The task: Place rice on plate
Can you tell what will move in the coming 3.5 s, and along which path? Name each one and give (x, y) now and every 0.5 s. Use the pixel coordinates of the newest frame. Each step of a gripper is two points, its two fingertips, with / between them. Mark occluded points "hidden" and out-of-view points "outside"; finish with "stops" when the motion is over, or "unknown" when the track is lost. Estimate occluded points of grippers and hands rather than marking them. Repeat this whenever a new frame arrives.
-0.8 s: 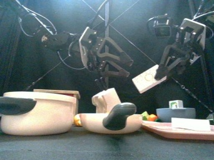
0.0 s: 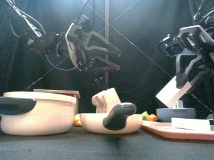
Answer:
white rice box: (174, 92) (168, 83) (167, 77) (180, 79) (178, 80) (169, 86) (168, 89) (167, 102)
robot's left gripper: (119, 64)/(120, 51) (117, 67)/(118, 54) (116, 69)/(117, 56) (115, 70)/(117, 57) (115, 70)/(117, 57) (115, 70)/(117, 58) (114, 71)/(116, 59) (114, 71)/(116, 59)
robot's right gripper: (174, 83)/(182, 91) (162, 68)/(171, 77) (169, 66)/(179, 76) (179, 70)/(191, 80) (179, 70)/(191, 80) (162, 74)/(174, 83) (169, 80)/(180, 89) (164, 93)/(175, 101)

